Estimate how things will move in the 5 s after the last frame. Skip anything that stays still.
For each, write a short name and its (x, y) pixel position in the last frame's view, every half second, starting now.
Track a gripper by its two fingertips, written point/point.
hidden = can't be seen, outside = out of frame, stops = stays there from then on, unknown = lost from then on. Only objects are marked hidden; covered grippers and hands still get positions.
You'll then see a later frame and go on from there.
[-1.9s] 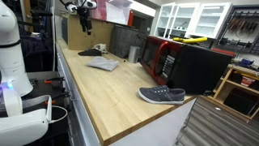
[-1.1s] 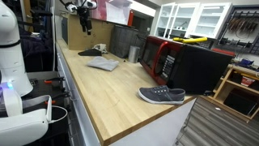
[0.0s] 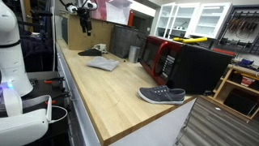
gripper: (89, 36)/(85, 33) (91, 43)/(86, 41) (97, 50)/(92, 48) (100, 55)/(95, 53) (101, 59)/(97, 57) (101, 57)/(100, 56) (102, 57)/(100, 56) (99, 58)/(96, 55) (99, 60)/(98, 59) (98, 60)/(98, 60) (103, 52)/(102, 52)

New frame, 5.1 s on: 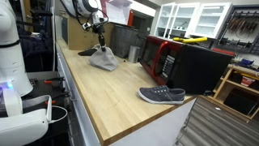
grey cloth: (104, 59) (104, 61) (106, 63) (109, 60) (116, 51) (121, 44) (115, 51) (109, 56) (104, 60) (103, 65) (104, 68)
gripper: (104, 51)/(104, 51) (107, 52)/(107, 52) (107, 51)/(108, 51) (110, 49)/(111, 49) (121, 32)/(122, 32) (125, 13)/(126, 13) (118, 17)/(118, 16) (104, 31)/(104, 30) (91, 36)/(91, 36) (87, 36)/(88, 35) (90, 33)/(94, 29)

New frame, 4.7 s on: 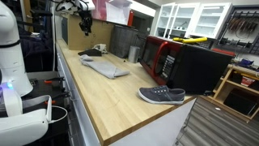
gripper: (88, 35)/(90, 32) (93, 33)/(97, 26) (98, 36)/(102, 30) (100, 38)/(103, 32) (109, 46)/(111, 40) (114, 55)/(115, 49) (116, 61)/(117, 56) (115, 65)/(116, 61) (114, 67)/(114, 65) (114, 68)/(115, 66) (112, 67)/(113, 63)

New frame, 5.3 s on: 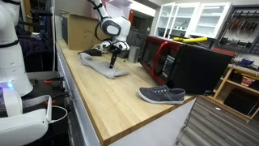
grey cloth: (104, 67) (104, 67) (104, 67) (104, 67) (104, 67) (104, 67) (104, 67) (103, 67) (106, 66) (110, 65) (116, 65)
gripper: (111, 68)/(112, 63) (114, 67)/(114, 65) (115, 65)/(115, 65) (113, 67)/(114, 65) (112, 66)/(112, 66) (111, 67)/(112, 66) (110, 68)/(111, 64) (109, 68)/(110, 64) (110, 67)/(110, 66) (114, 65)/(114, 65) (122, 60)/(122, 59)

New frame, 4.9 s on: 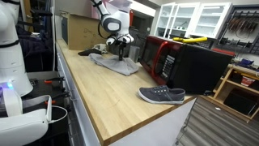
grey cloth: (116, 64) (116, 65) (116, 65) (114, 62) (107, 67) (105, 70) stops
gripper: (121, 61)/(121, 60) (122, 59)/(122, 59) (120, 59)/(120, 58) (108, 54)/(108, 54) (98, 50)/(98, 50) (95, 46)/(94, 43) (103, 45)/(103, 39) (104, 54)/(104, 48) (98, 63)/(99, 57) (96, 67)/(97, 63) (96, 66)/(96, 66)

